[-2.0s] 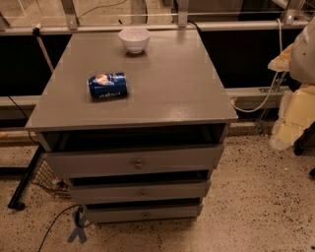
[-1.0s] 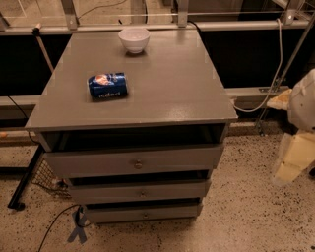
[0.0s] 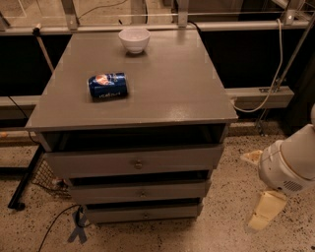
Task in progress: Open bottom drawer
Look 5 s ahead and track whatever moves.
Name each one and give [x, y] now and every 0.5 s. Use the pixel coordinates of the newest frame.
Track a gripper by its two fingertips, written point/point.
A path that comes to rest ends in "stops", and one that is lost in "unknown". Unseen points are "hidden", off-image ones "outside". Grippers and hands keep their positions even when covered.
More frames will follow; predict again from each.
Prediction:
robot gripper with tan fingers: [241, 157]/[251, 231] [235, 171]/[237, 240] [223, 186]/[222, 248] [214, 190]/[212, 248] [205, 194]/[203, 249] [198, 198]/[196, 250] [184, 208]/[183, 250] [185, 207]/[182, 250] [186, 205]/[181, 249] [180, 204]/[176, 245] [179, 204]/[174, 245]

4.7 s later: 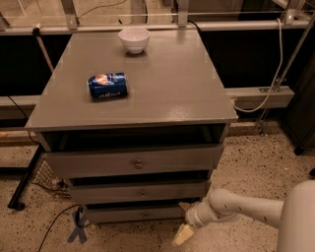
robot gripper with tan fingers: [179, 203]/[174, 244] [178, 204]/[174, 245] [178, 204]/[174, 246] [178, 205]/[175, 246] [179, 206]/[176, 247] [178, 203]/[174, 244] [177, 201]/[173, 241] [176, 199]/[172, 238] [175, 198]/[170, 235] [174, 198]/[169, 231] [173, 200]/[169, 224]

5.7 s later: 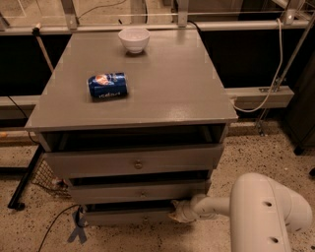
robot gripper with tan fingers: [172, 201]/[169, 215] [171, 202]/[168, 215] [171, 202]/[168, 216] [171, 202]/[168, 216] [171, 202]/[168, 216] [171, 202]/[168, 216] [171, 202]/[168, 218] [172, 200]/[167, 228] [173, 198]/[168, 236] [173, 198]/[169, 237] [172, 199]/[168, 239]

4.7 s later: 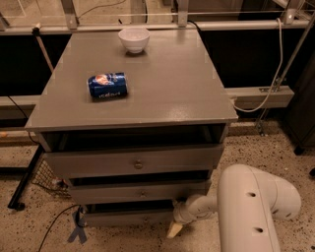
grey wooden drawer with knob: [142, 214] [142, 214] [142, 215] [142, 218] [142, 220] [142, 222] [142, 224] [142, 226] stops
robot gripper with tan fingers: [173, 199]/[168, 238] [172, 200]/[168, 236] [171, 204]/[167, 226] [170, 209]/[167, 228] [170, 215]/[168, 229] [169, 218]/[167, 232] [169, 221]/[167, 236] [169, 225]/[167, 240] [168, 229]/[166, 245] stops

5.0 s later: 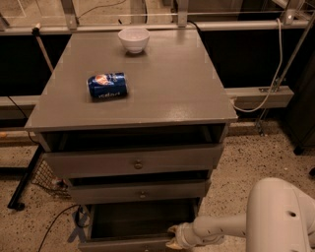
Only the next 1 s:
robot gripper with tan fingers: [168, 229]/[166, 245] [168, 227]/[165, 250] [170, 219]/[166, 250]

